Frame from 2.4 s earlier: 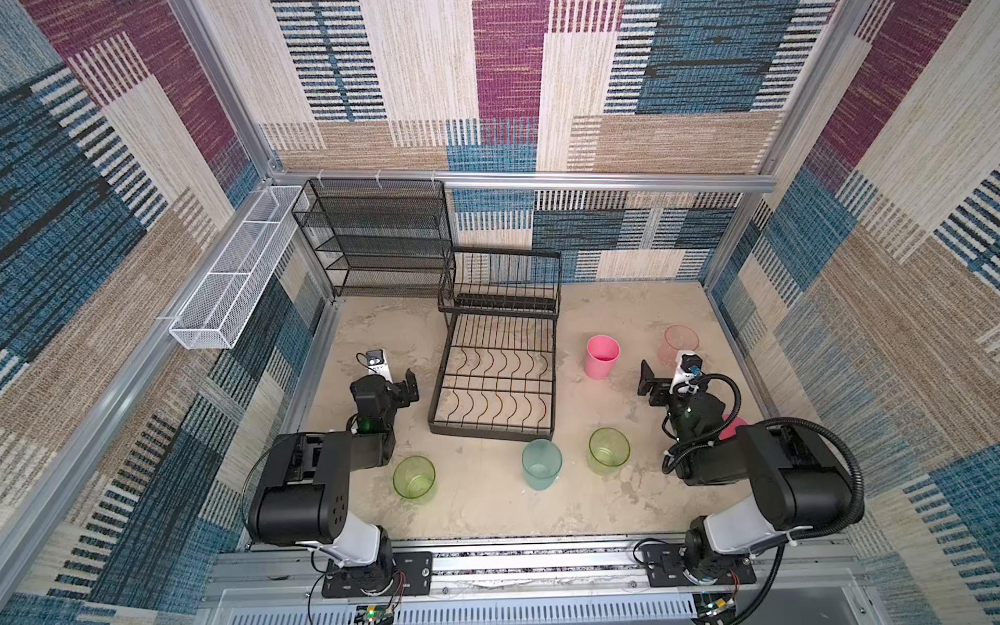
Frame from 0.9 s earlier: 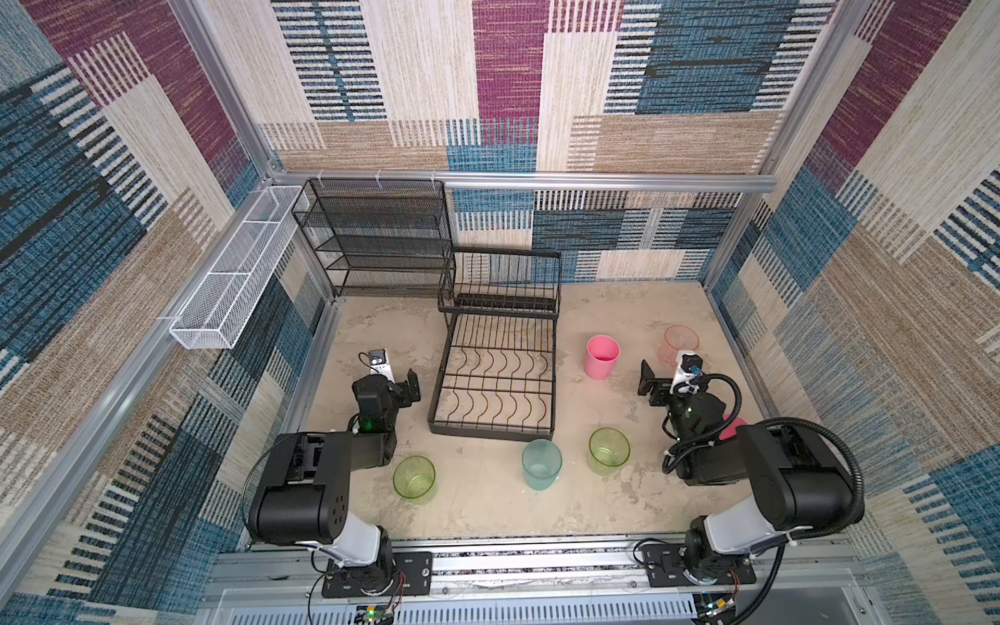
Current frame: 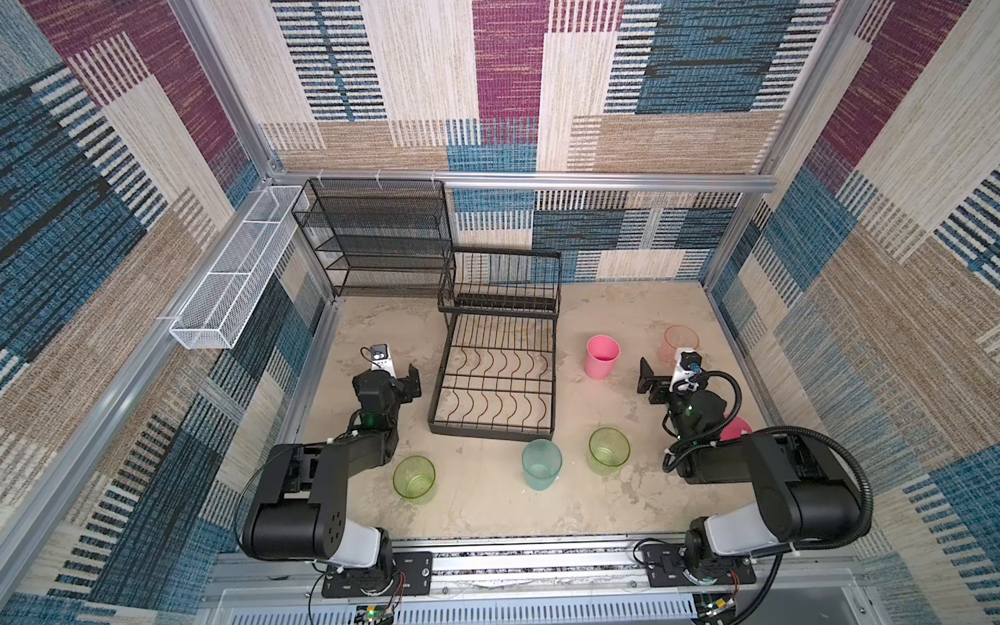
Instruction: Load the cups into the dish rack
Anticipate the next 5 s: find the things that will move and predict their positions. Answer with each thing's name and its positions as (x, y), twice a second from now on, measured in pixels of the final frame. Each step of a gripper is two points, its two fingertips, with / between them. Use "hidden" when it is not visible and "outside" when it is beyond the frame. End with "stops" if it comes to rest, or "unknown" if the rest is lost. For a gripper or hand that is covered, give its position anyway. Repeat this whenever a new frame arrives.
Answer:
robot's left gripper: (372, 371)/(411, 367) (361, 354)/(402, 346) (361, 346)/(402, 336) (372, 365)/(413, 357) (353, 403)/(394, 383) (320, 464)/(352, 432) (322, 478)/(343, 448) (322, 470)/(338, 447) (323, 463)/(330, 452) (329, 458)/(331, 456) (333, 445)/(335, 443)
robot's right gripper: (643, 360)/(683, 359) (650, 349)/(692, 352) (656, 324)/(696, 333) (635, 312)/(672, 319) (624, 324)/(660, 330) (605, 339)/(641, 339) (575, 345)/(608, 333) (557, 352)/(588, 334) stops

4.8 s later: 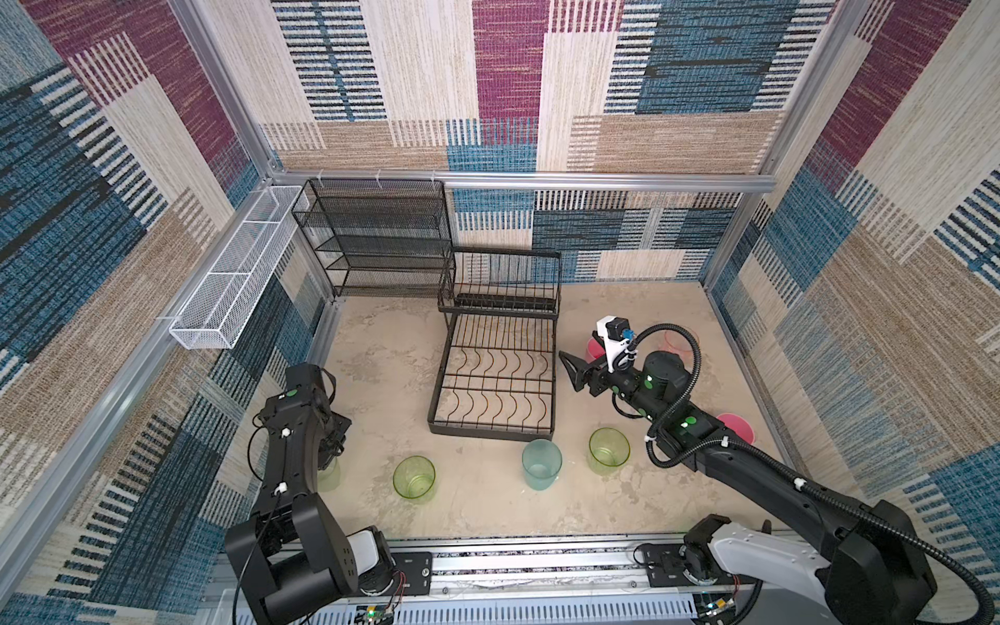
pale green frosted cup: (322, 473) hidden hidden (488, 339) (519, 288) (540, 265) (551, 259) (556, 260) (560, 254) (562, 244) (547, 244)
robot's left gripper: (329, 454)/(331, 452) (354, 418)/(357, 416) (420, 368)/(423, 367) (485, 342)/(487, 342) (520, 289)/(522, 289) (540, 260)/(541, 260) (551, 263)/(552, 263) (558, 262)/(558, 262) (553, 263)/(559, 261) (513, 284)/(533, 276) (432, 314)/(469, 304)
robot's right gripper: (560, 354)/(592, 335) (556, 351)/(587, 336) (552, 342)/(583, 335) (557, 318)/(588, 317) (574, 267)/(594, 278) (573, 242)/(579, 263) (567, 237)/(570, 259) (564, 235)/(567, 255) (564, 233)/(570, 248) (568, 217)/(583, 227) (532, 219)/(557, 219)

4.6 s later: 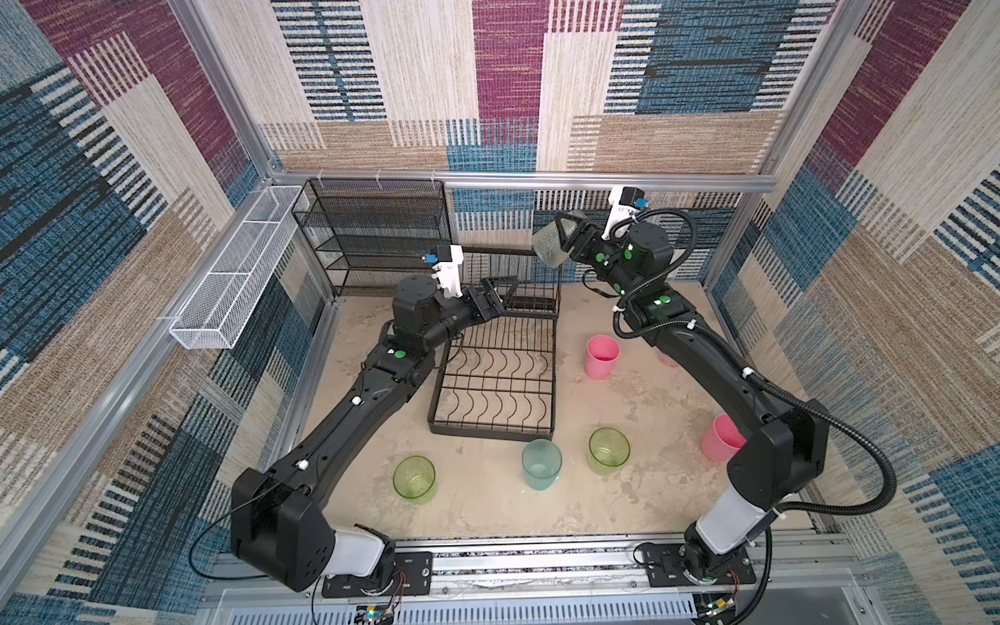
pale green frosted cup: (556, 239) (543, 246) hidden hidden hidden hidden (528, 280) stops
robot's left gripper: (493, 289)/(518, 280) (416, 326)/(457, 318) (399, 352)/(443, 350) (398, 355)/(440, 352) (398, 356)/(439, 353) (400, 356)/(440, 353) (399, 356)/(440, 353) (398, 357)/(439, 354) (393, 366)/(435, 362) (400, 420)/(435, 406) (408, 459)/(434, 443)
robot's right gripper: (557, 215)/(576, 221) (528, 222)/(554, 221) (522, 247)/(548, 243) (518, 256)/(544, 251) (513, 263)/(539, 256) (511, 266)/(541, 258) (509, 257)/(546, 248) (516, 239)/(556, 231) (560, 245)/(603, 241) (586, 293)/(625, 292) (584, 303)/(622, 301)

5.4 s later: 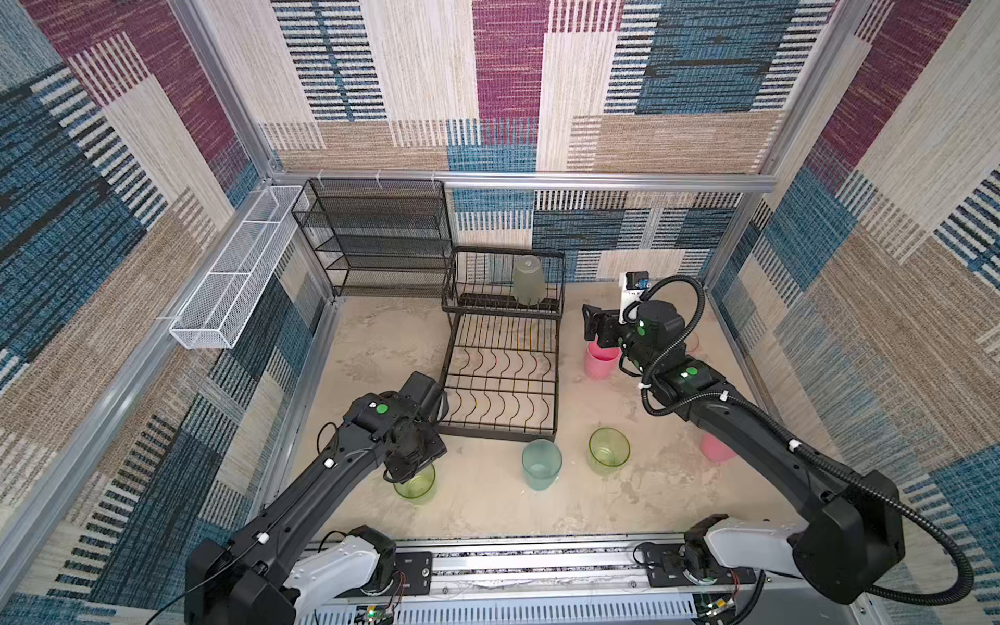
green translucent cup: (414, 480) (414, 480) (414, 480) (413, 477) (422, 458) (459, 403) (497, 320) (504, 268) (502, 247) (502, 230) (502, 225)
robot's left gripper: (414, 470)/(437, 454) (419, 471)/(436, 459) (426, 470)/(437, 460) (429, 467)/(432, 464) (434, 454)/(437, 451) (473, 398)/(477, 397) (522, 308)/(525, 307) (512, 254)/(514, 252) (491, 229)/(493, 227) (496, 217)/(496, 214) (494, 216)/(495, 214)
robot's right gripper: (585, 307)/(623, 305) (583, 309)/(620, 305) (580, 310)/(617, 306) (577, 311)/(614, 306) (576, 307)/(612, 302) (575, 295)/(611, 292) (562, 242)/(598, 242) (559, 212)/(584, 224) (545, 200)/(554, 222) (522, 187)/(527, 213) (517, 193)/(523, 221)

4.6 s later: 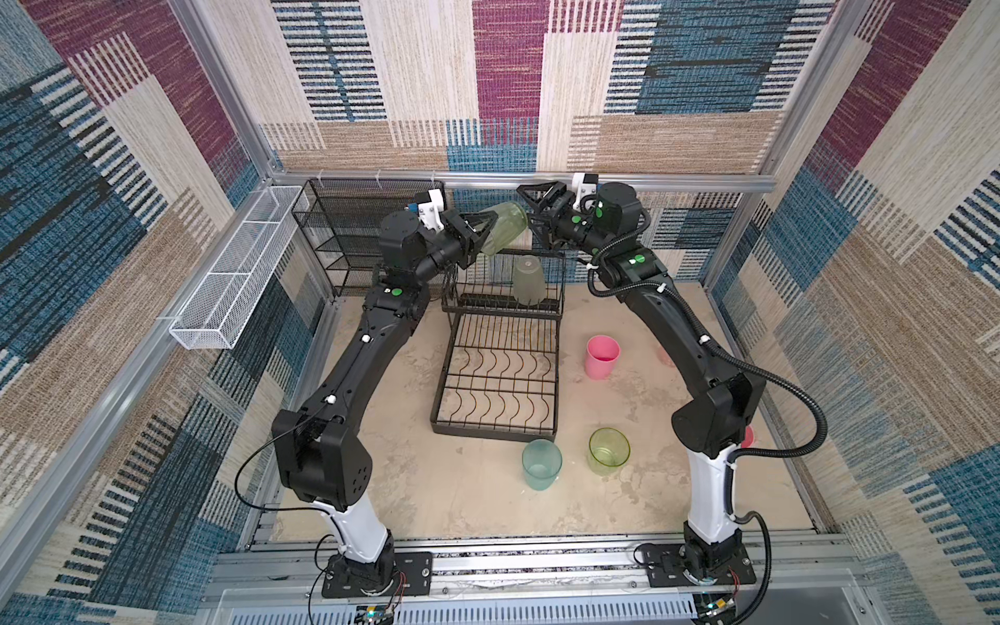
green translucent cup: (502, 227) (502, 224) (503, 225) (502, 227) (502, 229) (489, 233) (478, 241) (472, 248) (470, 256) hidden hidden
robot's left gripper: (496, 216)/(496, 213) (494, 215)/(494, 212) (496, 216)/(496, 213) (496, 225)/(497, 211) (475, 241)/(476, 221) (433, 291)/(450, 263) (385, 328)/(426, 311) (373, 360)/(418, 350) (378, 360)/(422, 353) stops
robot's right gripper: (520, 188)/(525, 215) (514, 196)/(521, 224) (501, 199)/(507, 227) (496, 205)/(503, 229) (503, 203)/(514, 223) (492, 203)/(514, 214) (469, 225)/(501, 222) (464, 231)/(496, 226) (460, 240)/(490, 235) (458, 247)/(487, 242) (456, 255)/(485, 250)

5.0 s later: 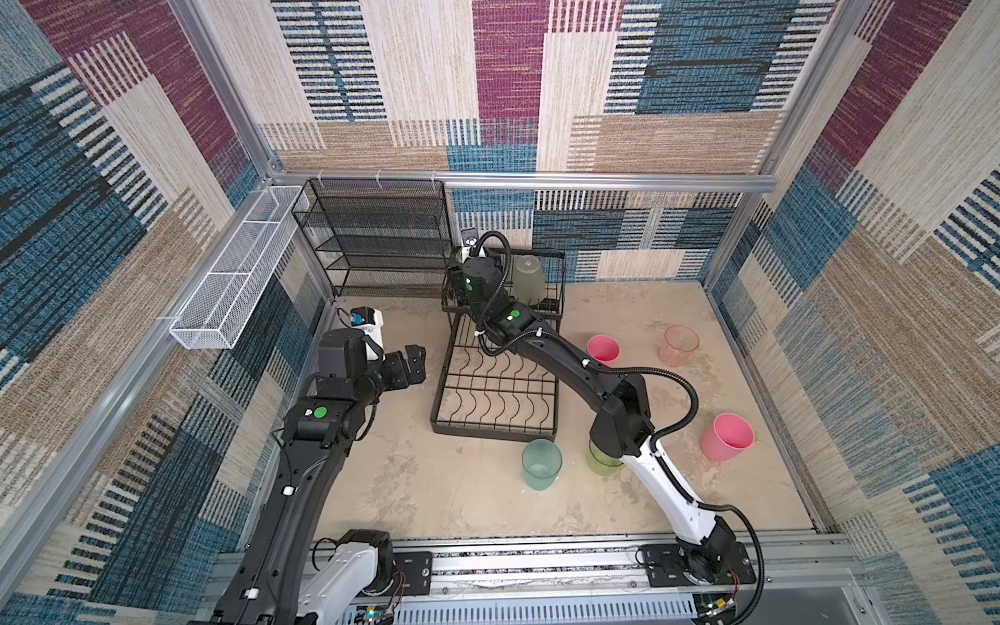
robot's left gripper: (381, 358)/(424, 351) (383, 358)/(425, 351) (383, 359)/(426, 352) (383, 359)/(426, 352) (383, 359)/(426, 352) (385, 359)/(427, 353) (388, 360)/(429, 353) (414, 365)/(455, 363) (431, 409)/(460, 400) (472, 444)/(498, 433) (516, 466)/(537, 461)
robot's right gripper: (456, 255)/(485, 250) (457, 258)/(488, 253) (455, 258)/(490, 252) (451, 252)/(492, 244) (451, 234)/(496, 227) (471, 217)/(519, 210) (530, 247)/(581, 240) (597, 308)/(642, 311) (608, 339)/(645, 347) (597, 360)/(630, 367) (594, 366)/(625, 373)

